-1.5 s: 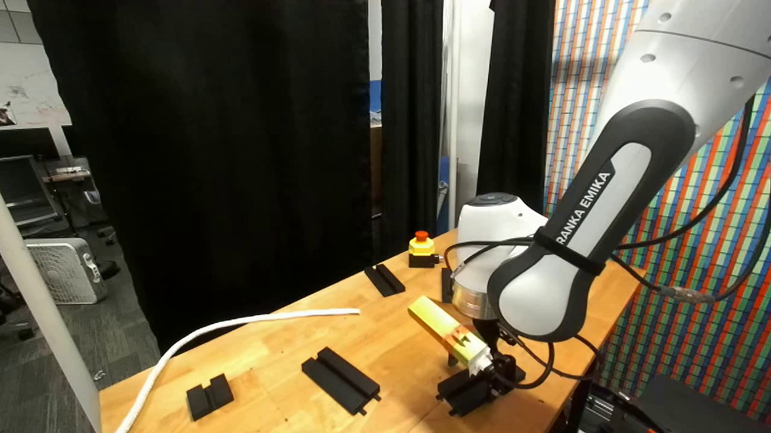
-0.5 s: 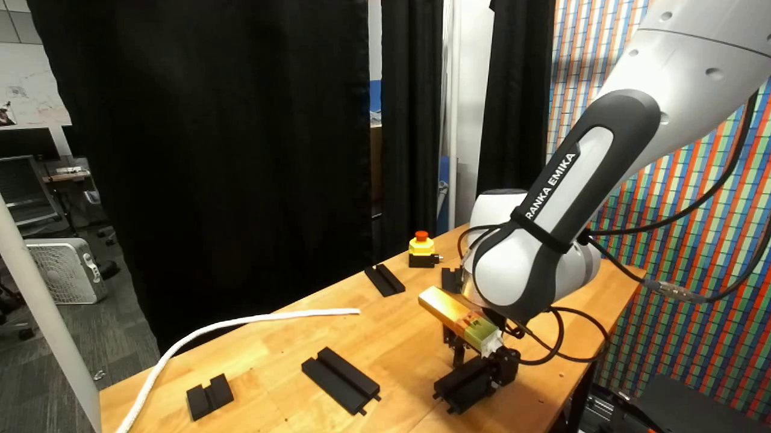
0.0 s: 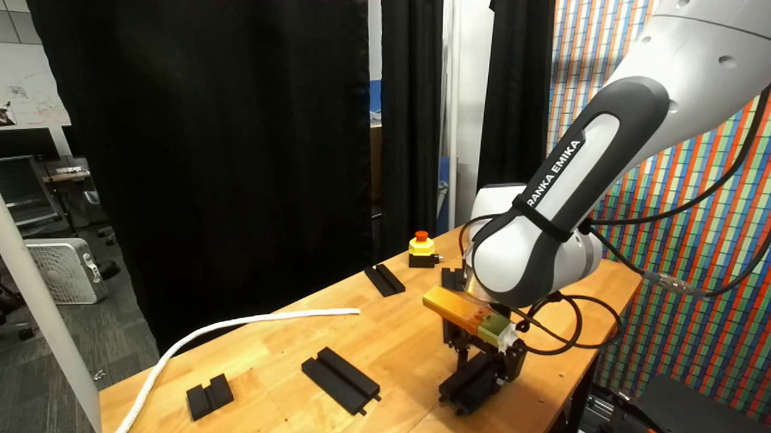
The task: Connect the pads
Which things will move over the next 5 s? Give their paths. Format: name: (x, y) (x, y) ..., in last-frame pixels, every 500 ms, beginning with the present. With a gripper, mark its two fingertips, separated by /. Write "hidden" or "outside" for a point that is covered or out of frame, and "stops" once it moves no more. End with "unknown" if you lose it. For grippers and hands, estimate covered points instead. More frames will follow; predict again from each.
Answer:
black grooved pad: (471, 382) (471, 380) (471, 377) (471, 374) (465, 378) (453, 385) (443, 397) (445, 398) (450, 394) (460, 384) (474, 367)
gripper: (493, 390)/(463, 370) (498, 379)/(462, 367) (495, 372)/(458, 366) (487, 370)/(451, 366) (482, 373)/(447, 369) (469, 380)/(434, 376) (459, 394)/(422, 391) (465, 396)/(427, 391) (469, 391)/(431, 386) (477, 382)/(441, 377) (491, 364)/(457, 360)

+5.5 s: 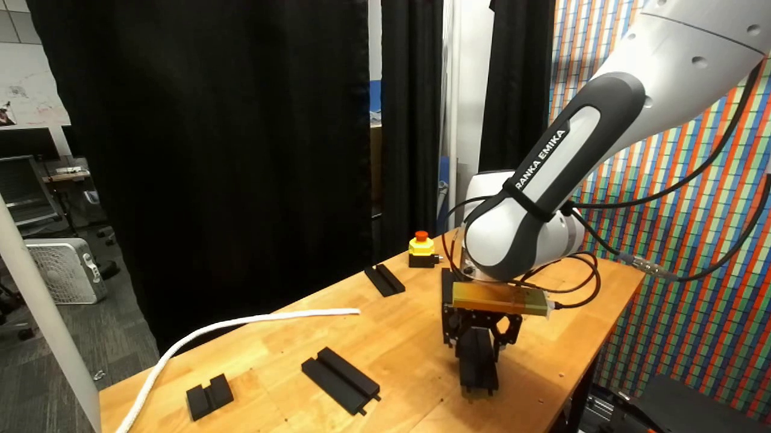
black grooved pad: (477, 360) (471, 359) (470, 363) (461, 374) (457, 378) (447, 379) (443, 384) stops
gripper: (493, 358)/(459, 354) (486, 358)/(453, 354) (486, 365)/(452, 360) (478, 376)/(443, 371) (476, 378)/(440, 372) (465, 381)/(430, 375) stops

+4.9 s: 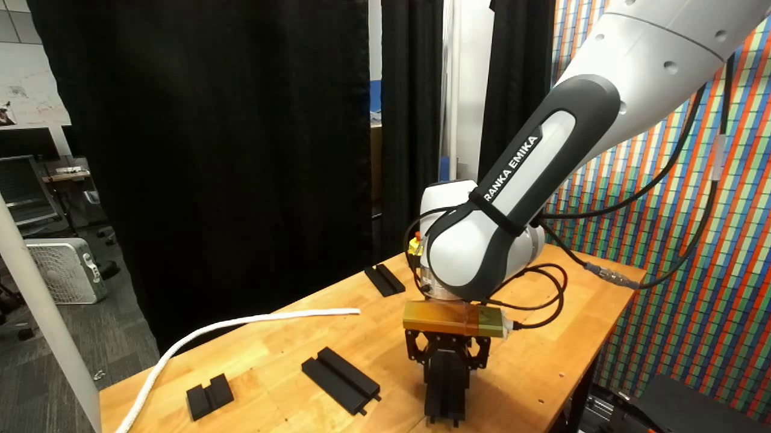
black grooved pad: (446, 386) (446, 386) (448, 384) (452, 378) (458, 367) (462, 362) (464, 358) (465, 354) (465, 349) (463, 345) (454, 351)
gripper: (465, 384)/(429, 380) (466, 384)/(430, 379) (469, 383)/(433, 378) (469, 379)/(434, 373) (477, 369)/(443, 363) (481, 362)/(448, 357) (480, 359)/(448, 355) (482, 354)/(450, 350) (482, 349)/(451, 345) (478, 347)/(448, 343) (470, 350)/(439, 347)

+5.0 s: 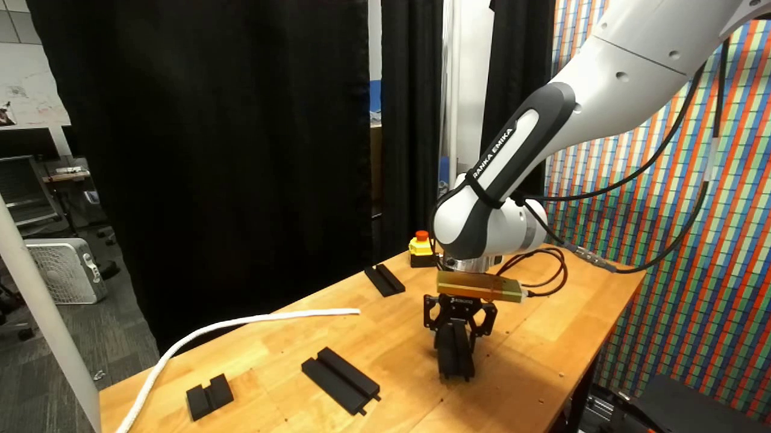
black grooved pad: (454, 351) (446, 356) (443, 360) (440, 365) (443, 361) (451, 351) (452, 348) stops
gripper: (470, 350)/(439, 347) (462, 355)/(430, 351) (460, 360)/(428, 355) (456, 365)/(423, 360) (459, 362)/(426, 357) (468, 351)/(437, 346) (474, 343)/(443, 340) stops

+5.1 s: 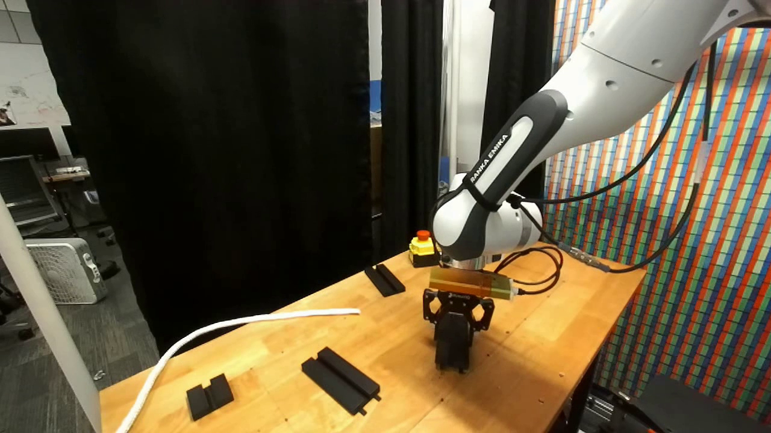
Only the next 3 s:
gripper: (468, 344)/(438, 339) (474, 336)/(445, 331) (474, 335)/(443, 329) (477, 338)/(437, 330) (479, 320)/(439, 313) (499, 272)/(456, 270) (525, 232)/(483, 236)

